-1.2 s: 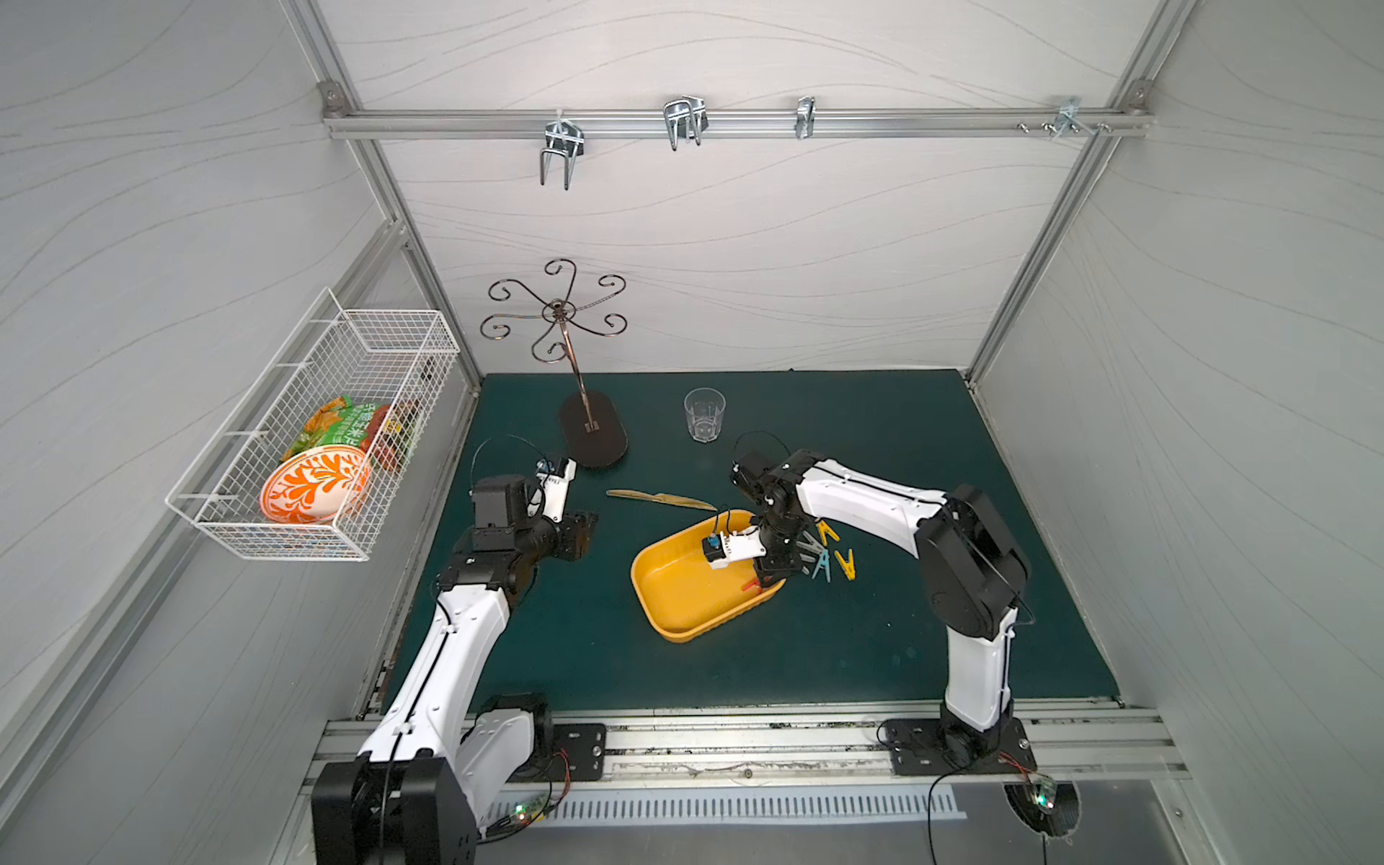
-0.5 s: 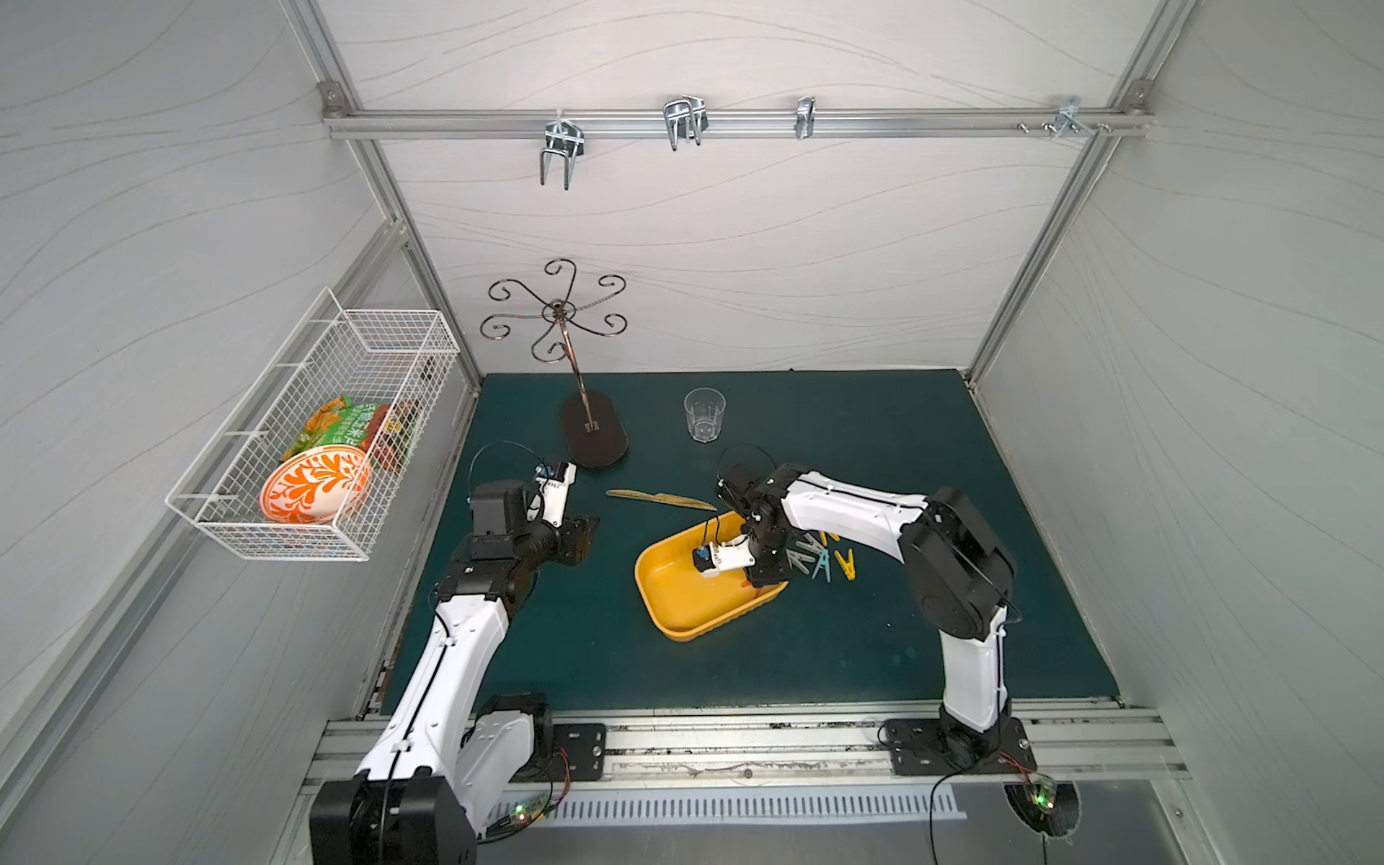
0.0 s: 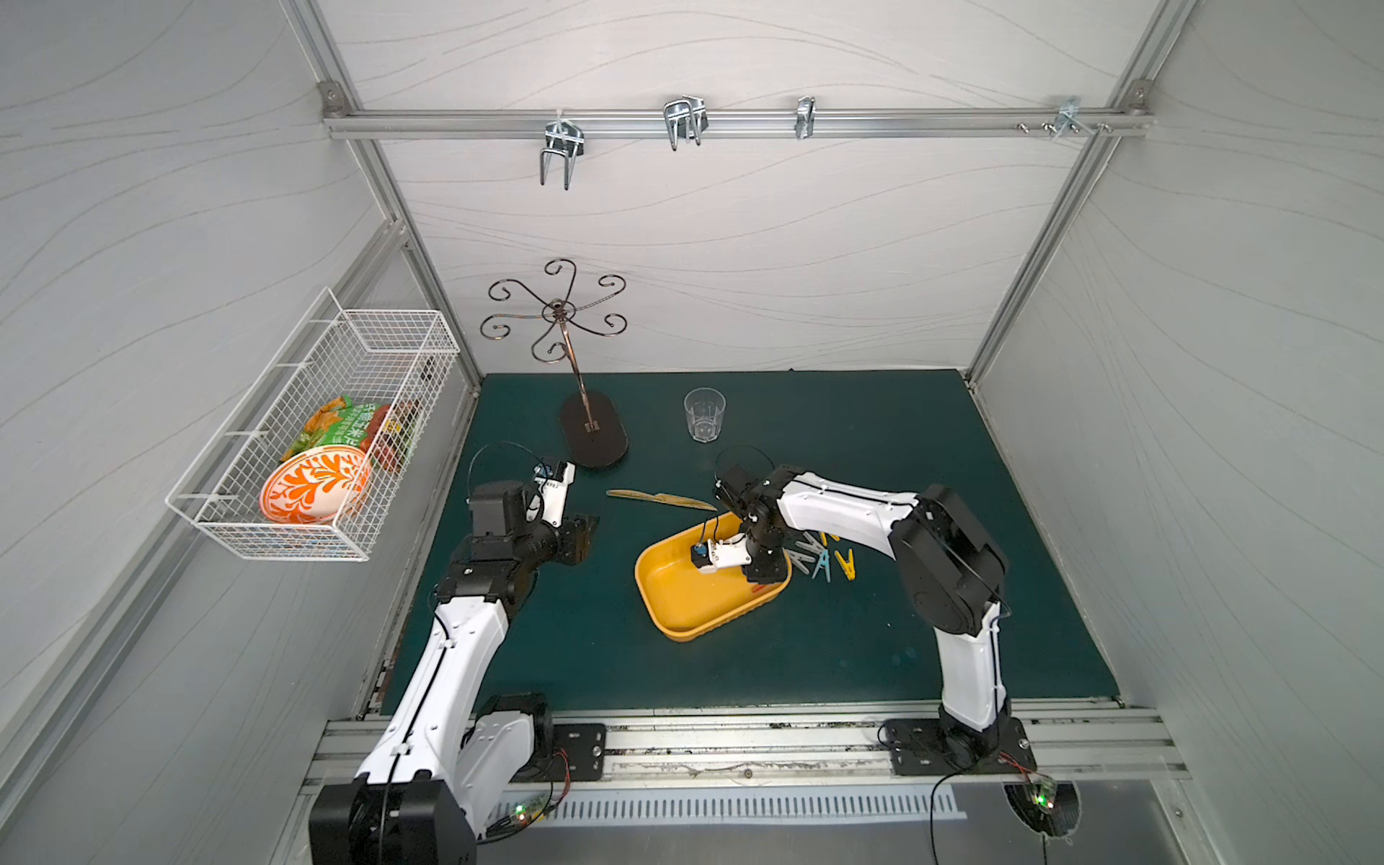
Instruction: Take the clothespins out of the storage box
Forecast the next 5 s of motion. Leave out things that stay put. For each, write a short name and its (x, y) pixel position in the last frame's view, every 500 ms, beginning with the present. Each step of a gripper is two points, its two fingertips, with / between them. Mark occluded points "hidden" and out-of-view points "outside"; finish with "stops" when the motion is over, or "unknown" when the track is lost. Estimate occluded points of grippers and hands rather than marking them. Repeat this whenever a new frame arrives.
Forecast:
red clothespin: hidden (755, 545) (798, 514) (867, 542) (868, 556) stops
left gripper: (599, 519)/(584, 562) (599, 519)/(584, 562) (600, 519)/(587, 562) (605, 519)/(594, 562) (608, 519)/(597, 562) (608, 519)/(597, 562) (608, 519)/(599, 560) (605, 519)/(599, 558) (602, 515)/(601, 550) (599, 510)/(603, 542) (597, 504)/(601, 534)
right gripper: (755, 582)/(748, 575) (760, 543)/(749, 536) (807, 513)/(794, 505) (871, 539)/(858, 533) (875, 552)/(861, 547) (876, 546)/(866, 533) (879, 508)/(885, 472) (895, 541)/(891, 508) (882, 534)/(876, 500) (869, 528)/(863, 493) (869, 528)/(863, 493)

